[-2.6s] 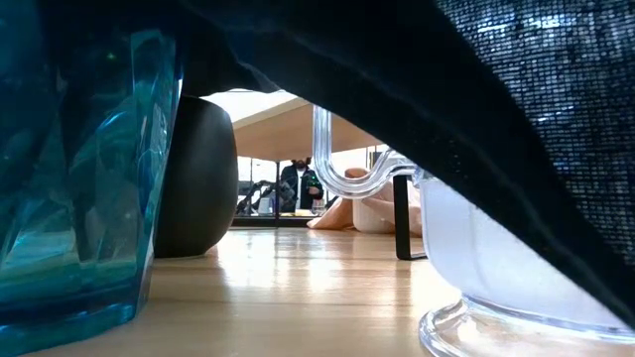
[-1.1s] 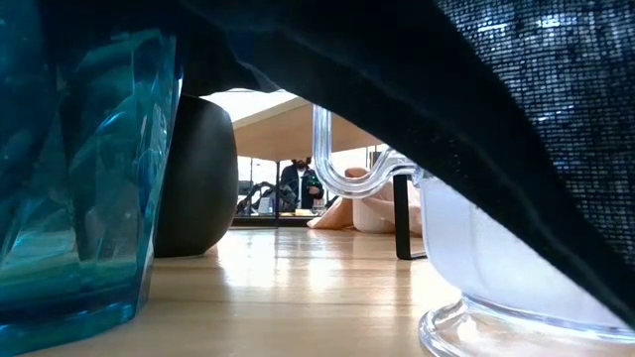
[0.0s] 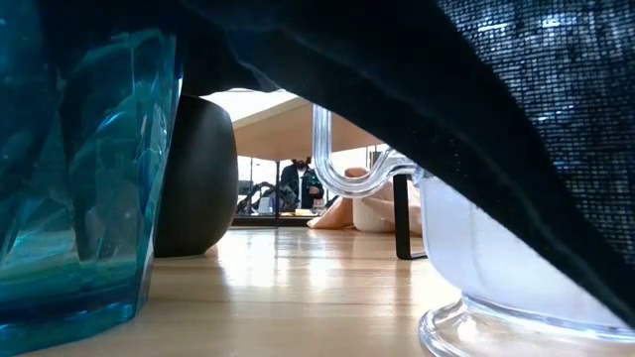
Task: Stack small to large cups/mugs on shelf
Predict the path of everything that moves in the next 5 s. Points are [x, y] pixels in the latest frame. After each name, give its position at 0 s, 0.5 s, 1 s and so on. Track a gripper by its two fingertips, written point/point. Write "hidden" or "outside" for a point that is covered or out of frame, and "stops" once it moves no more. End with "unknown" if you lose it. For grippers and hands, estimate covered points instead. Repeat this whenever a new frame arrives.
dark blue cloth: [377, 89] [377, 89] [377, 89] [377, 89] [377, 89] [377, 88] [375, 85] [390, 102] [384, 134] [201, 127] [161, 101]
robot's left gripper: outside [274, 5]/outside [251, 11]/outside [279, 19]/outside [248, 31]/outside [230, 3]/outside outside outside outside outside outside

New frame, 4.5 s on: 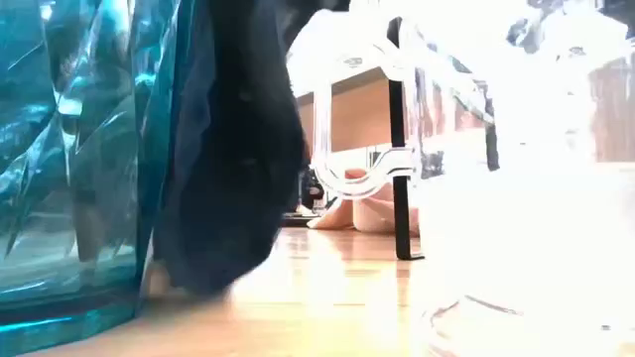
dark blue cloth: [203, 129] [164, 99] [119, 119] [74, 139] [94, 164] [99, 198] [97, 202] [95, 205] stops

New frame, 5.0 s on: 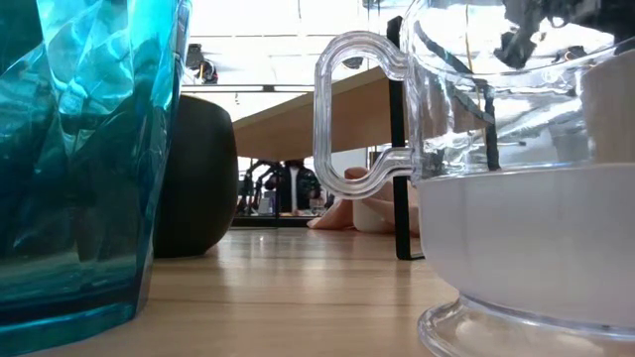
robot's right gripper: outside outside outside [461, 2]/[458, 19] [483, 94]/[484, 103] [488, 135]/[487, 140] [502, 182]/[499, 188] [501, 217]/[499, 218] [478, 215]/[478, 216] [483, 229]/[482, 229] [491, 242]/[490, 242]

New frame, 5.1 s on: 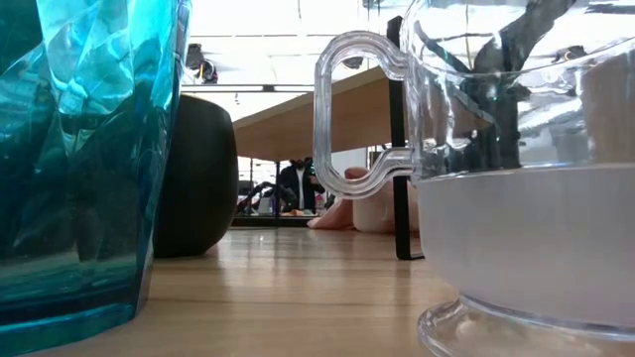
peach cloth: [382, 200] [387, 197] [405, 177] [412, 136] [434, 110] [476, 121] [522, 140] hidden hidden hidden hidden
robot's right gripper: [492, 243]/[492, 242] [498, 223]/[498, 223] [454, 126]/[454, 127] [420, 23]/[420, 23] [441, 1]/[441, 1] [477, 23]/[477, 23] [519, 83]/[519, 83] [619, 149]/[619, 149] [615, 167]/[615, 176] [594, 138]/[600, 171] [492, 14]/[494, 65]

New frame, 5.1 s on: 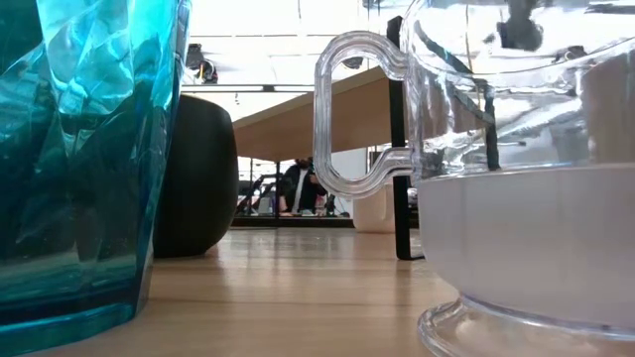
black rounded mug: [171, 176] [171, 176] [171, 176] [171, 176] [171, 176] [171, 176] [171, 176] [172, 174] [174, 172] [175, 153] [154, 111]
robot's left gripper: outside outside outside [156, 29]/[168, 1] [153, 61]/[165, 43] [182, 73]/[197, 52] [184, 105]/[195, 93] [173, 129]/[180, 122] [175, 137]/[176, 136] [166, 136]/[166, 136] [153, 77]/[153, 77]
robot's right gripper: outside/[476, 43] outside outside/[429, 3] outside/[428, 4] outside/[428, 4] outside/[430, 1] outside outside outside outside outside

